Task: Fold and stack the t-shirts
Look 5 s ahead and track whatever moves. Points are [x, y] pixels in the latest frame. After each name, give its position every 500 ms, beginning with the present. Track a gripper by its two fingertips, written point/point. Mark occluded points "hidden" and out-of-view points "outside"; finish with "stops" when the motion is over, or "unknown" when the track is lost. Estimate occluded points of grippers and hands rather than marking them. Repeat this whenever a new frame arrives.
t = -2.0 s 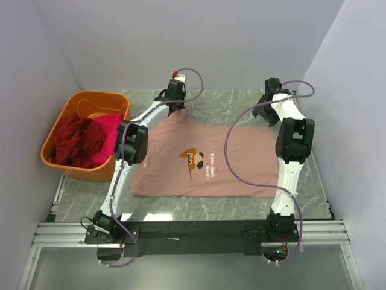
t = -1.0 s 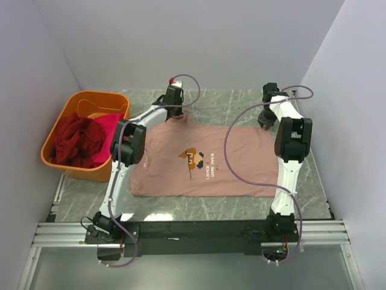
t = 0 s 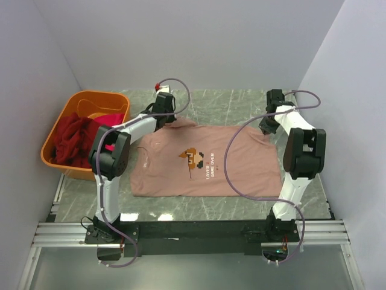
dusty pink printed t-shirt: [206, 159] [207, 162] [207, 167] [207, 171] [207, 171] [207, 171] [207, 171] [208, 171] [208, 172] [206, 168] [197, 161]
robot's left gripper: [171, 116]/[171, 116] [168, 126]/[168, 126] [162, 140]/[163, 140] [158, 154]/[158, 153] [148, 169]/[165, 165] [159, 159]/[179, 155] [168, 178]/[187, 178] [167, 193]/[186, 195] [156, 168]/[174, 162] [168, 143]/[185, 137] [191, 112]/[206, 107]
robot's right gripper: [265, 133]/[265, 133] [266, 139]/[266, 139] [268, 141]/[268, 141] [269, 150]/[269, 150] [269, 158]/[277, 163] [257, 146]/[272, 156] [251, 148]/[265, 158] [250, 148]/[264, 157] [239, 155]/[253, 162] [229, 164]/[245, 168] [190, 214]/[202, 206]

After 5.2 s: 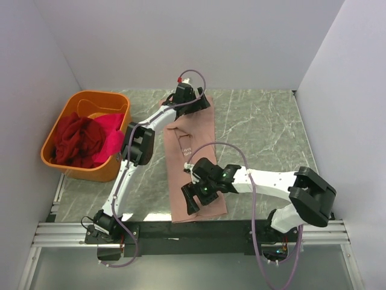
dusty pink printed t-shirt: [193, 158] [193, 157] [192, 157] [192, 157] [192, 157] [192, 155] [191, 148] [191, 138] [191, 134] stops
robot's left gripper: [195, 110]/[210, 106] [202, 107]/[217, 104] [180, 163]/[197, 162] [163, 215]/[179, 210] [168, 221]/[174, 219] [176, 215]/[176, 215] [176, 196]/[176, 196] [171, 157]/[171, 157] [170, 136]/[170, 136] [162, 139]/[179, 132] [156, 163]/[173, 156]
robot's right gripper: [188, 213]/[201, 205] [200, 180]/[215, 178] [211, 200]/[226, 200] [216, 208]/[227, 208] [219, 212]/[225, 212] [221, 212]/[221, 212] [214, 186]/[214, 186] [207, 142]/[207, 142] [207, 131]/[207, 131] [201, 127]/[212, 129] [210, 155]/[220, 157]

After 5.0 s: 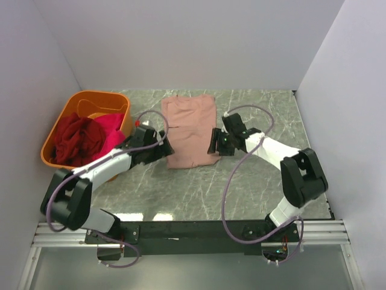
dusty pink printed t-shirt: [191, 132] [191, 132] [191, 133] [193, 141] [196, 149] [196, 138] [196, 132] stops
robot's left gripper: [156, 159]/[174, 152] [165, 171]/[175, 167] [171, 168]/[174, 167] [170, 178]/[170, 178] [171, 177]/[171, 177] [170, 133]/[171, 133] [174, 112]/[174, 112] [163, 109]/[180, 104] [154, 136]/[171, 129] [144, 153]/[161, 145] [141, 156]/[158, 147]
robot's right gripper: [208, 152]/[218, 154] [216, 156]/[221, 157] [216, 159]/[218, 159] [218, 174]/[218, 174] [225, 178]/[225, 178] [226, 134]/[226, 134] [225, 117]/[225, 117] [220, 108]/[230, 113] [218, 122]/[228, 126] [218, 133]/[224, 136] [220, 135]/[220, 135]

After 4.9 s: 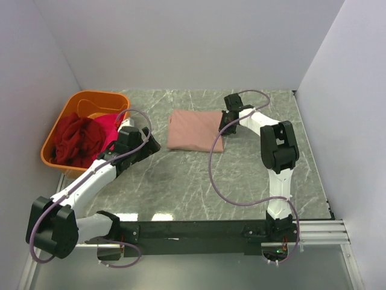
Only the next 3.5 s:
dusty pink printed t-shirt: [196, 130] [197, 130] [213, 130] [244, 119] [267, 116] [264, 114] stops
robot's left gripper: [142, 155]/[159, 146] [140, 157]/[157, 148] [139, 156]/[156, 147] [138, 157]/[155, 148] [139, 155]/[156, 145] [137, 155]/[155, 145] [134, 139]/[152, 129] [133, 140]/[150, 130]
robot's right gripper: [220, 135]/[220, 135] [223, 135]/[223, 135] [238, 128]/[238, 128] [263, 116]/[263, 116] [289, 119]/[289, 119] [286, 112]/[287, 112] [287, 113]/[297, 121] [252, 136]/[265, 143]

